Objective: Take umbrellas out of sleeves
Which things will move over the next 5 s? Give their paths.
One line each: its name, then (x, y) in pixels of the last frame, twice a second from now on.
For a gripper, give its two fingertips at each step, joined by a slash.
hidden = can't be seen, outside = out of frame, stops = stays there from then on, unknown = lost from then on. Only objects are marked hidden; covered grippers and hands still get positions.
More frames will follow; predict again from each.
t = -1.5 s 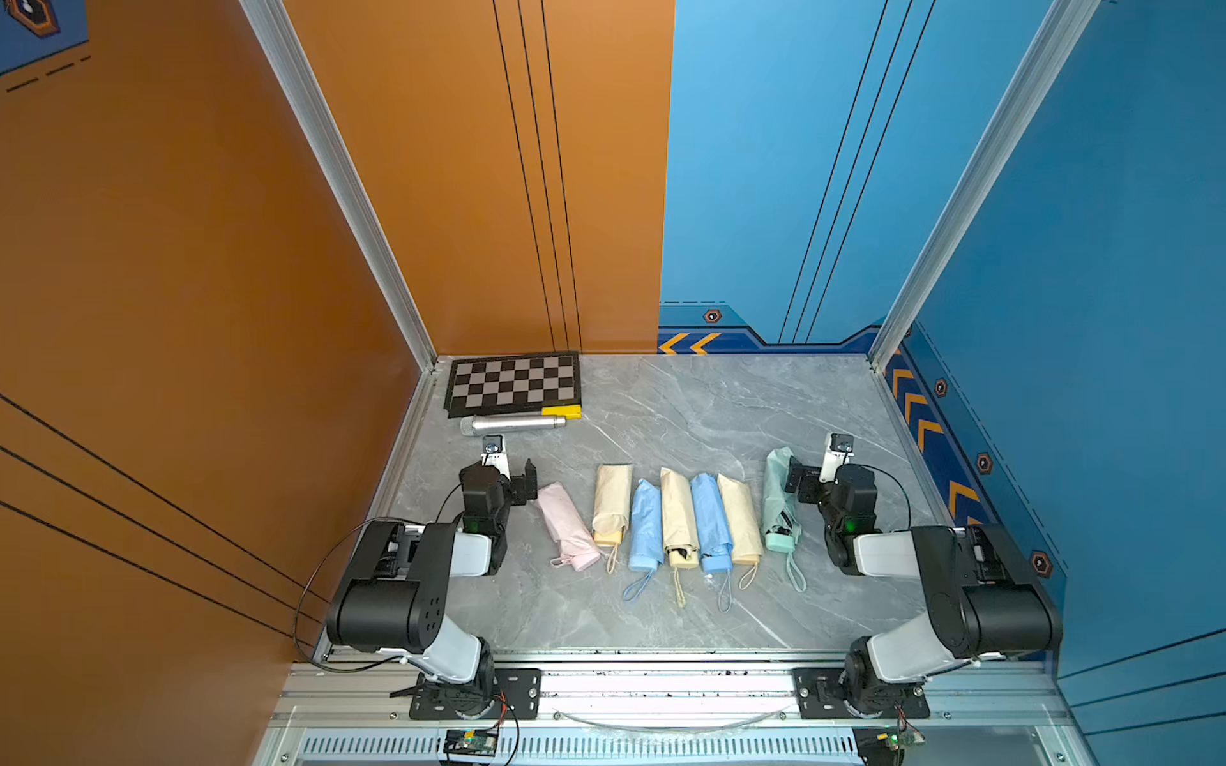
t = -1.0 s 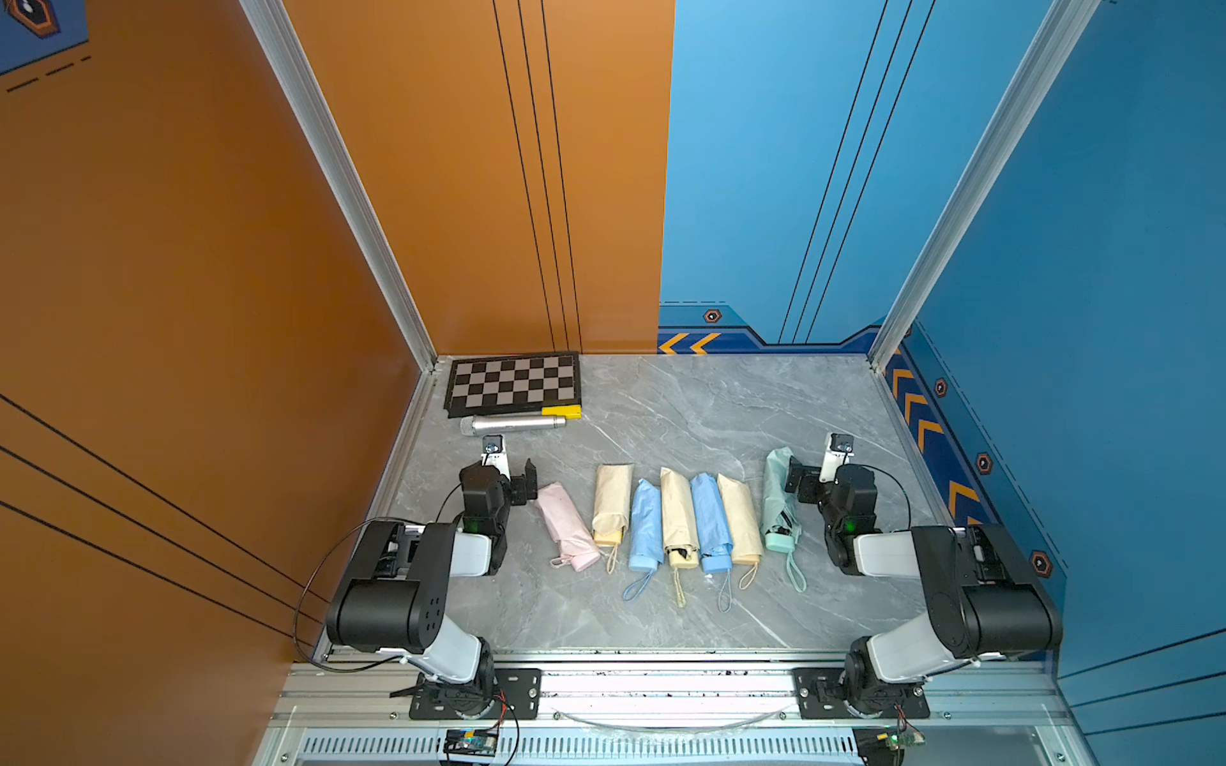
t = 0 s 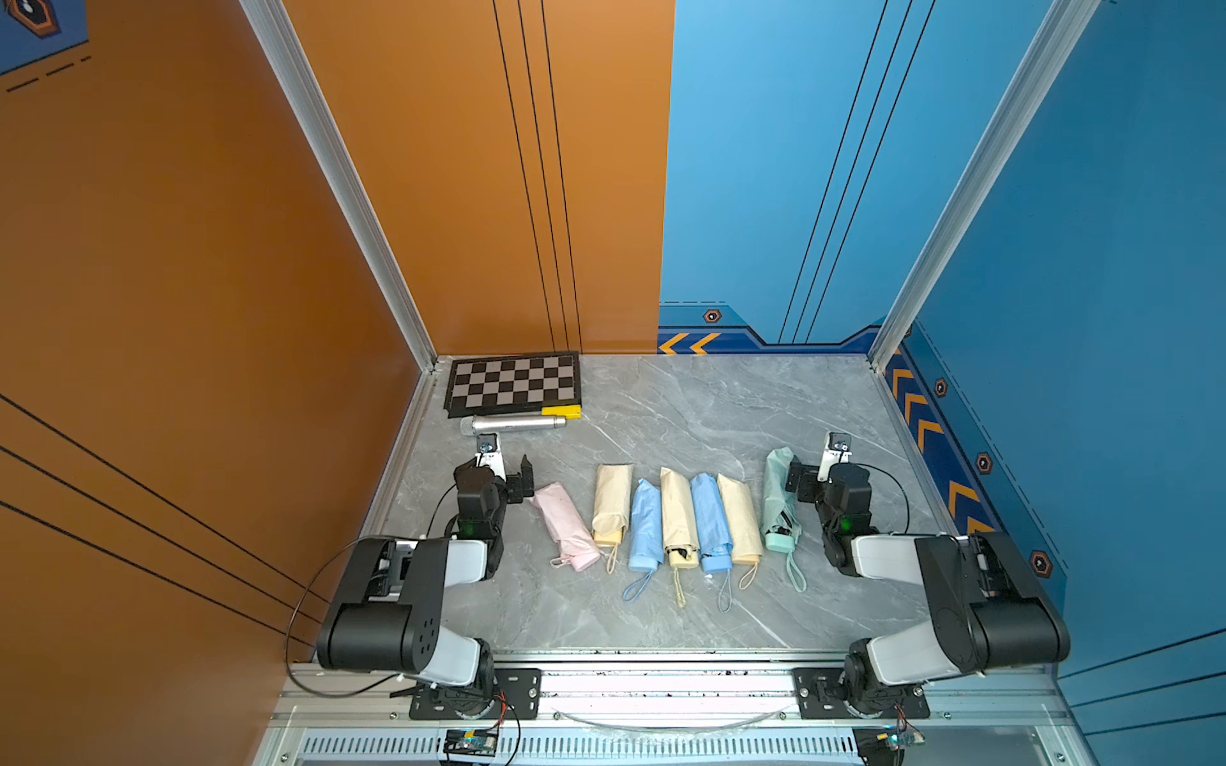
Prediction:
pink umbrella: (569, 529) (569, 529) (569, 529) (570, 528) (572, 528) (574, 527) (614, 512) (610, 498) (584, 499) stops
pink sleeve: (565, 525) (565, 525) (565, 525) (566, 524) (569, 524) (572, 523) (610, 509) (605, 495) (578, 499) stops
beige umbrella: (611, 507) (611, 507) (611, 507) (611, 507) (612, 507) (613, 507) (646, 494) (663, 484) stops
beige sleeve: (611, 504) (611, 504) (611, 504) (611, 504) (612, 504) (613, 504) (644, 490) (661, 481) stops
blue sleeved umbrella: (646, 525) (646, 525) (646, 525) (646, 525) (647, 525) (647, 525) (680, 514) (703, 500) stops
beige sleeved umbrella with black patch: (678, 517) (678, 517) (678, 517) (678, 517) (678, 517) (678, 517) (705, 509) (730, 502) stops
blue sleeved umbrella: (711, 523) (711, 523) (711, 523) (711, 523) (711, 523) (711, 523) (738, 520) (760, 515) stops
beige sleeved umbrella: (739, 519) (739, 519) (739, 519) (739, 519) (739, 519) (739, 519) (759, 521) hidden (791, 521) stops
mint green sleeved umbrella: (780, 500) (780, 500) (780, 500) (780, 500) (780, 500) (780, 500) (791, 498) (822, 496) stops
robot's left gripper: (479, 459)/(524, 458) (479, 448)/(528, 441) (519, 477)/(559, 463) (508, 502)/(547, 479) (497, 510)/(534, 481) (491, 509)/(526, 478) (511, 503)/(537, 481) (527, 500)/(547, 480) (519, 493)/(533, 472) (513, 497)/(528, 479) (521, 512)/(538, 497)
robot's right gripper: (795, 458)/(843, 463) (776, 406)/(831, 404) (649, 499)/(692, 466) (578, 553)/(617, 515) (557, 541)/(593, 514) (559, 540)/(583, 521) (619, 518)/(636, 505) (603, 509)/(611, 492) (587, 508)/(588, 485) (588, 513)/(593, 470) (605, 499)/(619, 457)

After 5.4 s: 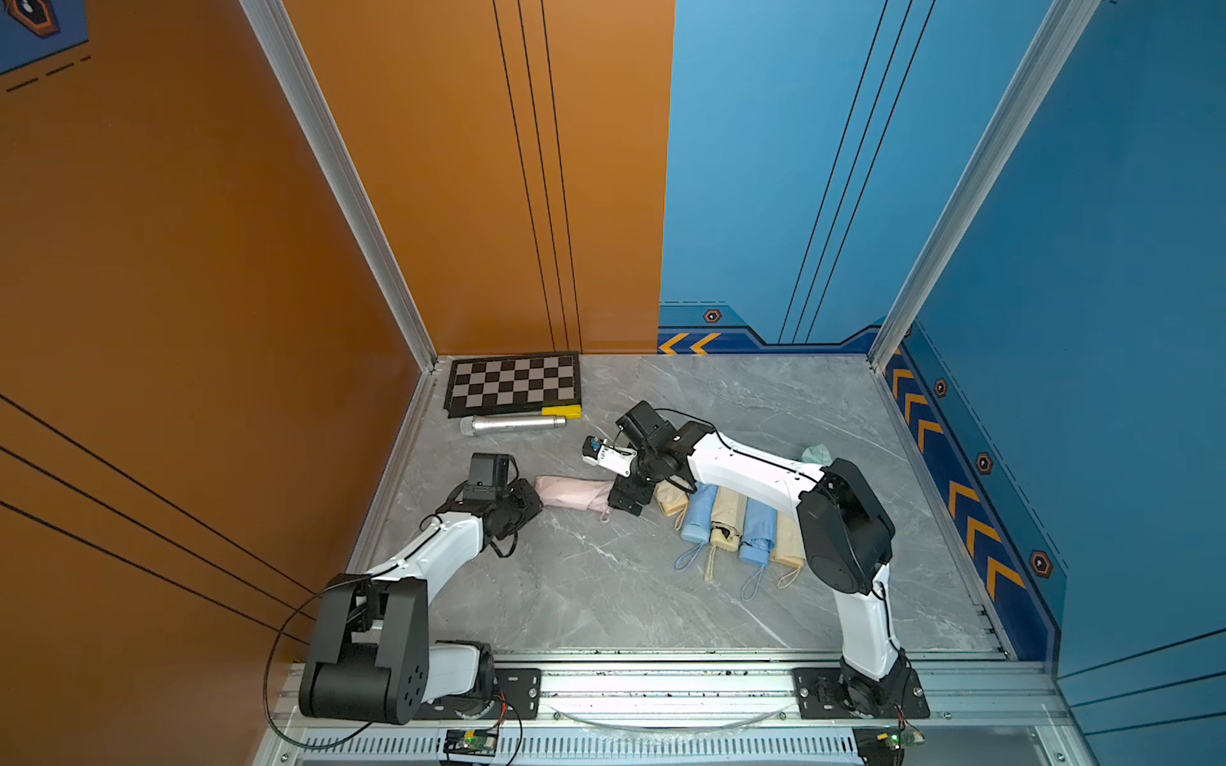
pink umbrella: (579, 494) (579, 494) (579, 494) (576, 494) (572, 493) (569, 492) (561, 486) (552, 481) (545, 477) stops
pink sleeve: (573, 494) (573, 493) (573, 492) (571, 492) (568, 492) (565, 492) (557, 486) (548, 481) (538, 477) (527, 473) (521, 472)
robot's left gripper: (530, 508)/(539, 501) (537, 497)/(537, 497) (538, 494)/(538, 494) (537, 495)/(538, 495) (545, 504)/(545, 504) (532, 491)/(533, 491) (523, 487)/(523, 487) (509, 481)/(510, 480) (498, 481)/(498, 481) (486, 475)/(486, 474) (481, 475)/(482, 474)
robot's right gripper: (611, 504)/(626, 466) (621, 515)/(634, 482) (616, 519)/(626, 491) (613, 516)/(620, 494) (611, 514)/(616, 491) (609, 510)/(614, 488) (603, 504)/(608, 482) (593, 497)/(597, 475) (585, 493)/(589, 471) (577, 489)/(580, 467) (573, 486)/(577, 464)

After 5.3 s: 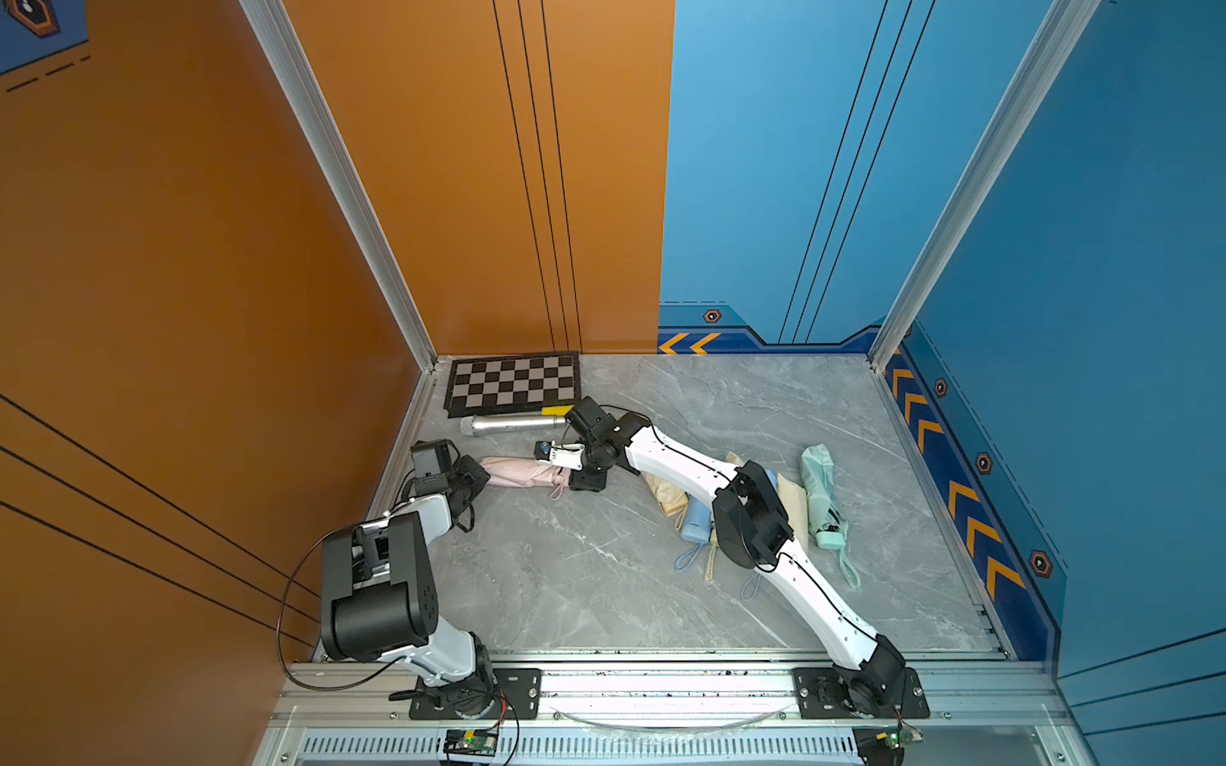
pink umbrella: (534, 473) (534, 473) (535, 473) (536, 473) (541, 473) (546, 473) (551, 473) (556, 473) (561, 470) stops
pink sleeve: (517, 471) (512, 471) (508, 471) (504, 471) (502, 472) (501, 473) (499, 472) (498, 471) stops
robot's left gripper: (477, 475)/(477, 475) (468, 475)/(468, 475) (463, 474)/(463, 474) (461, 473)/(461, 472) (459, 475)/(459, 474) (455, 476)/(456, 476) (454, 476)/(454, 475) stops
robot's right gripper: (573, 486)/(576, 464) (573, 487)/(577, 464) (573, 486)/(576, 464) (574, 486)/(577, 464) (582, 485)/(585, 463) (587, 486)/(589, 463) (595, 486)/(597, 464) (598, 486)/(600, 464) (604, 484)/(607, 462) stops

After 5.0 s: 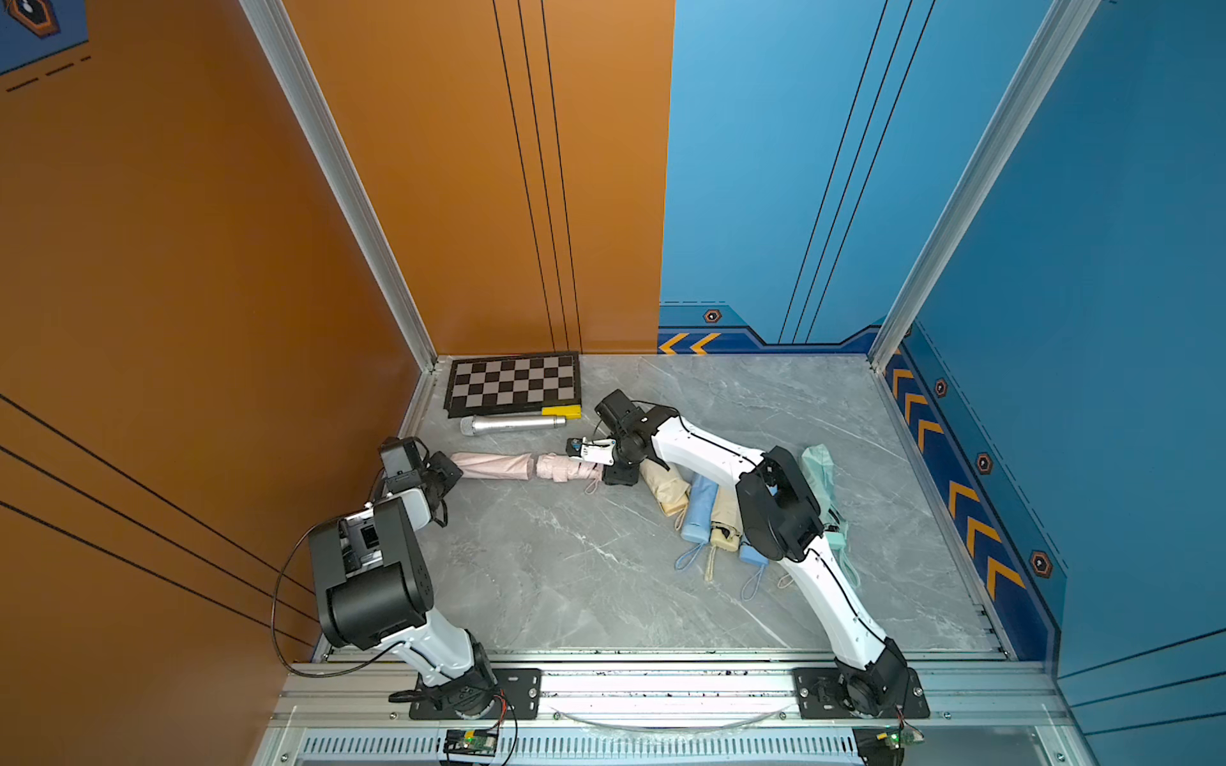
beige umbrella: (663, 484) (663, 484) (663, 484) (662, 484) (662, 484) (661, 484) (660, 484) (631, 498) (591, 518) (573, 536) (573, 536)
beige sleeve: (661, 481) (661, 481) (661, 481) (660, 481) (660, 481) (659, 481) (657, 481) (626, 496) (585, 518) (567, 536) (567, 536)
robot's left gripper: (447, 470)/(447, 470) (442, 475)/(452, 463) (450, 450)/(469, 427) (493, 435)/(527, 411) (517, 441)/(558, 427) (506, 453)/(548, 437) (494, 462)/(533, 439) (493, 465)/(523, 442) (472, 477)/(498, 450) (461, 489)/(486, 457) (472, 498)/(500, 465)
robot's right gripper: (609, 481)/(611, 459) (609, 487)/(613, 451) (607, 465)/(621, 422) (639, 475)/(670, 441) (641, 479)/(677, 456) (648, 482)/(676, 467) (652, 482)/(670, 471) (635, 487)/(645, 469) (587, 527)/(589, 505) (570, 546)/(570, 522) (570, 550)/(574, 504)

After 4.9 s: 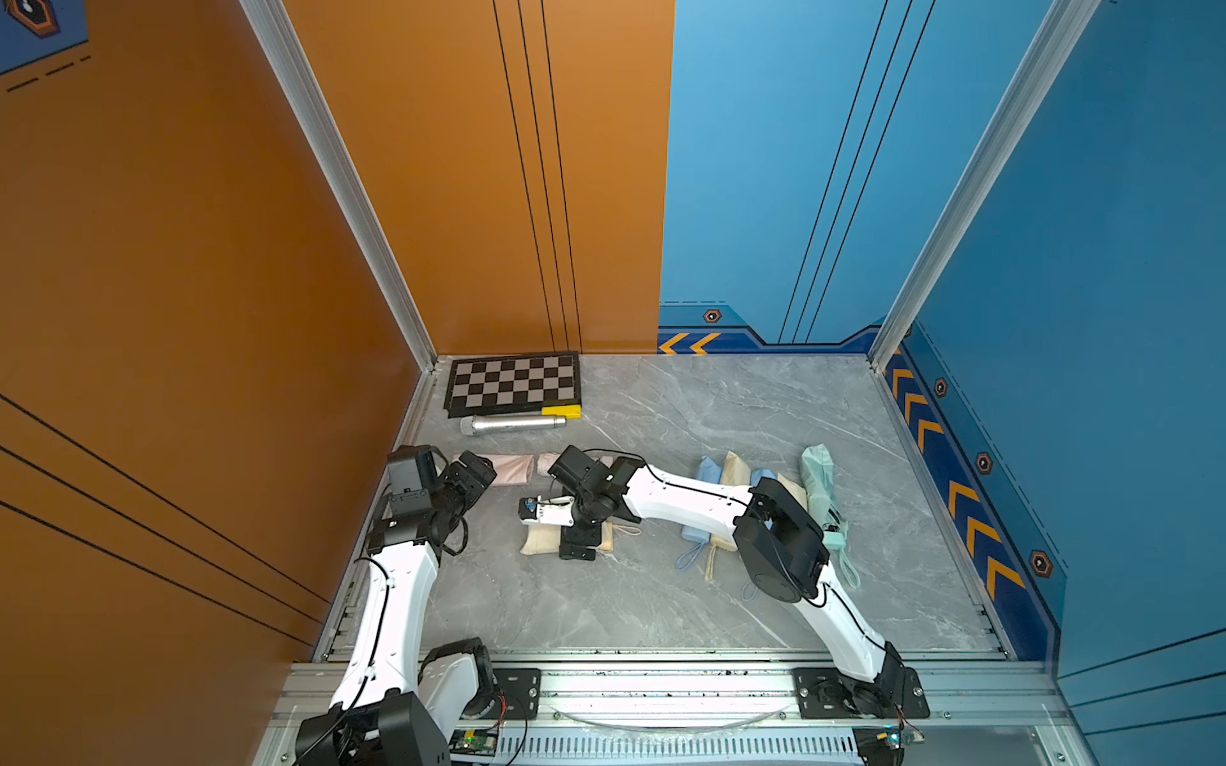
beige umbrella: (573, 536) (573, 534) (572, 534) (571, 534) (571, 534) (570, 534) (563, 532) (548, 525) (540, 518) stops
beige sleeve: (567, 536) (567, 534) (566, 534) (565, 534) (565, 534) (564, 534) (557, 532) (542, 527) (534, 518) stops
robot's left gripper: (464, 497)/(490, 463) (502, 520)/(529, 494) (512, 526)/(528, 510) (518, 524)/(528, 513) (526, 517)/(531, 512) (529, 516)/(530, 515) (520, 513)/(520, 513) (502, 508)/(503, 508) (494, 499)/(494, 498) stops
robot's right gripper: (564, 556)/(566, 509) (611, 524)/(622, 481) (619, 538)/(627, 507) (615, 530)/(620, 508) (616, 530)/(620, 515) (617, 526)/(619, 521) (608, 523)/(608, 522) (595, 518)/(596, 517) (588, 512)/(589, 512) stops

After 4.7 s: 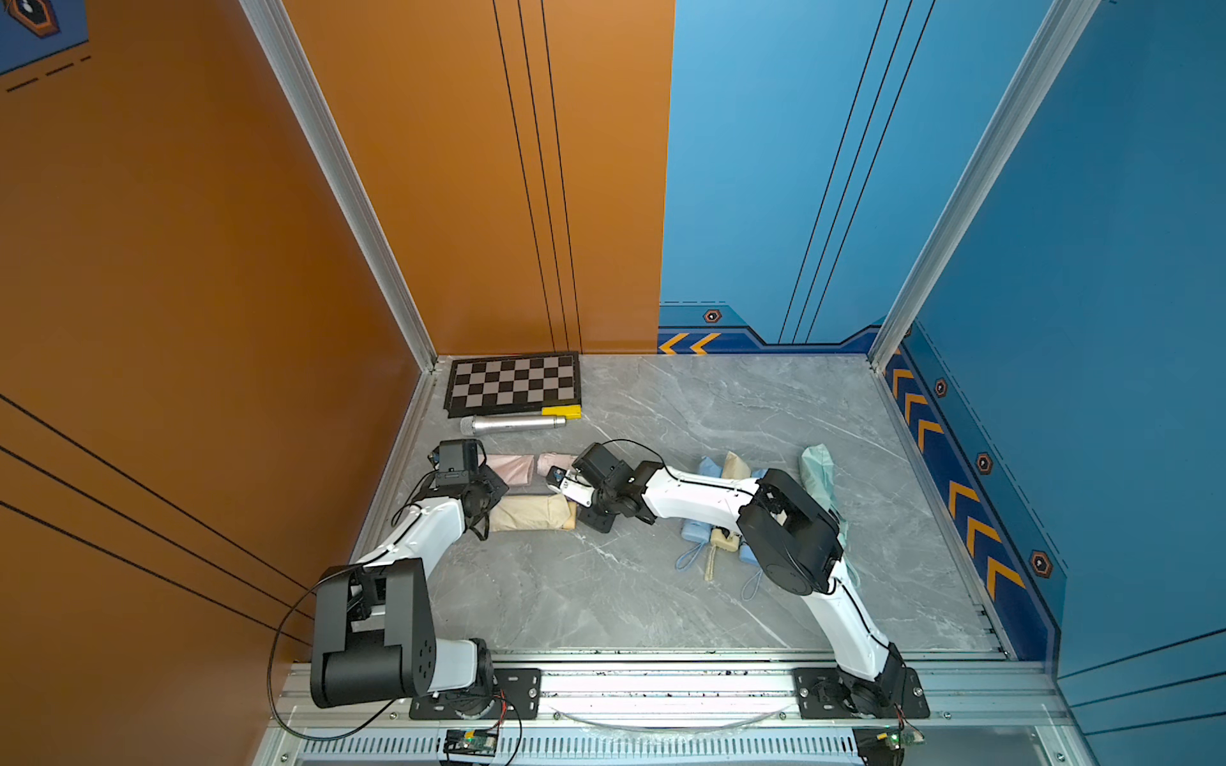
beige umbrella: (536, 513) (539, 511) (540, 509) (542, 509) (545, 508) (547, 506) (552, 506) (556, 505) stops
beige sleeve: (531, 513) (528, 512) (526, 511) (522, 511) (518, 510) (516, 508) (514, 507) (511, 507) (508, 507) stops
robot's left gripper: (489, 492)/(489, 492) (487, 491)/(487, 491) (485, 491)/(486, 491) (482, 493)/(482, 493) (476, 493)/(477, 493) (470, 490)/(471, 490) (470, 490)/(470, 490) (466, 491)/(466, 491) (461, 492)/(461, 492) (457, 493)/(458, 493) (450, 489)/(451, 489)
robot's right gripper: (585, 507)/(585, 506) (587, 505)/(587, 504) (588, 504)/(588, 504) (592, 504)/(592, 503) (595, 503)/(596, 503) (598, 501)/(598, 501) (601, 501)/(601, 500) (606, 499)/(606, 498) stops

